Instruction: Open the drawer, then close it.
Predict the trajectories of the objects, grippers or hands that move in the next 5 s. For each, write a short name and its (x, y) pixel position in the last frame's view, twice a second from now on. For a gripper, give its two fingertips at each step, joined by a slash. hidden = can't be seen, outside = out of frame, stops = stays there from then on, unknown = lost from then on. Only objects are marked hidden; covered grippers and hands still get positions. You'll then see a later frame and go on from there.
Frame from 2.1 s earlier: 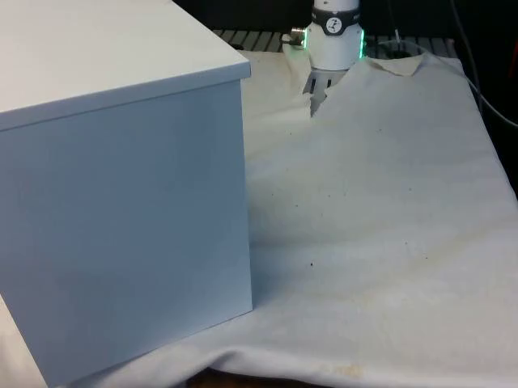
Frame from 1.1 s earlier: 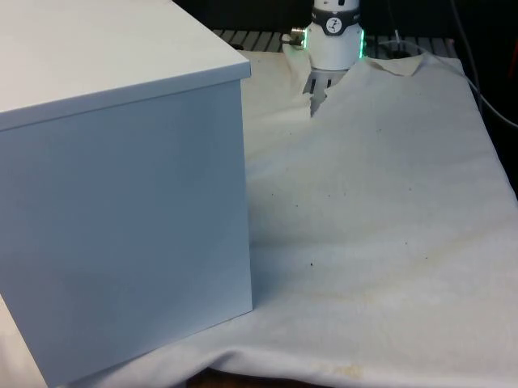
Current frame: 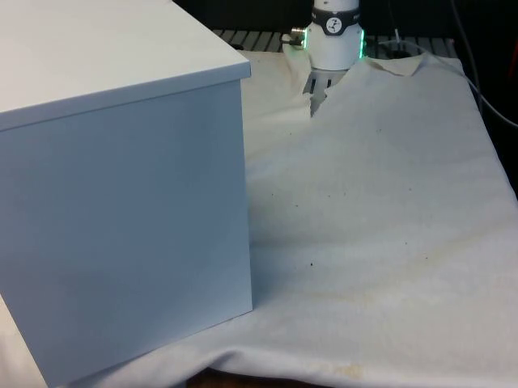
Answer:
black robot gripper: outside outside outside (271, 2)/(332, 12) (269, 15)/(329, 24) (259, 17)/(318, 27) (245, 17)/(302, 31) (232, 22)/(289, 41) (217, 30)/(274, 53) (199, 36)/(257, 65) (195, 46)/(249, 81)

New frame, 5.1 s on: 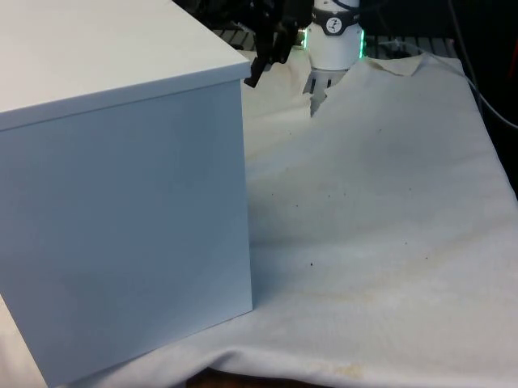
white drawer: hidden hidden hidden hidden (129, 73) (140, 71) (167, 66) (196, 64) (225, 61) (247, 57) (256, 58)
black robot gripper: (194, 48)/(248, 85) (190, 48)/(242, 84) (190, 52)/(240, 89) (191, 57)/(230, 88) (198, 58)/(211, 72) (211, 55)/(218, 63) (236, 50)/(243, 58) (265, 47)/(272, 55) (294, 43)/(302, 51) (316, 40)/(324, 47) (325, 40)/(332, 47)

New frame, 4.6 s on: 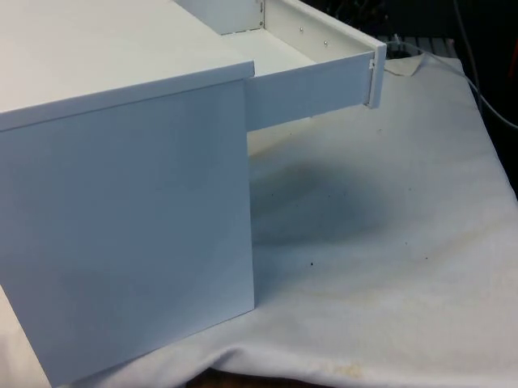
white drawer: (251, 57) (257, 58) (254, 60) (248, 71) (246, 78) (246, 78) (246, 78) (246, 78) (244, 78) (240, 79) (230, 75)
black robot gripper: (321, 39)/(328, 46) (326, 41)/(333, 48) (317, 33)/(346, 54) (329, 33)/(368, 65) (357, 47)/(391, 79) (364, 69)/(392, 94) (362, 85)/(375, 96) (348, 84)/(354, 90) (327, 79)/(333, 85) (309, 75)/(314, 81) (290, 58)/(296, 64)

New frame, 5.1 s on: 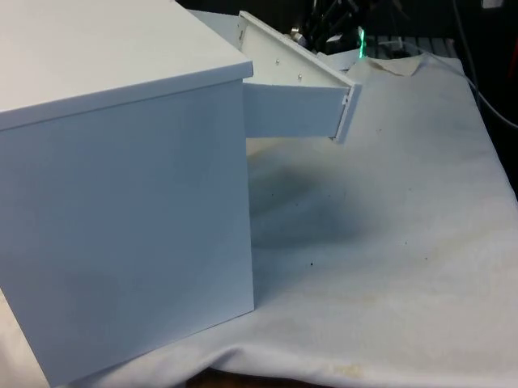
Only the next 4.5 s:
white drawer: (227, 74) (213, 67) (194, 64) (168, 67) hidden hidden hidden hidden hidden hidden
black robot gripper: (287, 54)/(292, 60) (273, 40)/(279, 45) (254, 33)/(260, 38) (229, 33)/(235, 39) (214, 34)/(220, 40) (207, 35)/(212, 41) (215, 31)/(221, 36) (250, 26)/(256, 32) (261, 24)/(268, 30) (245, 23)/(288, 40)

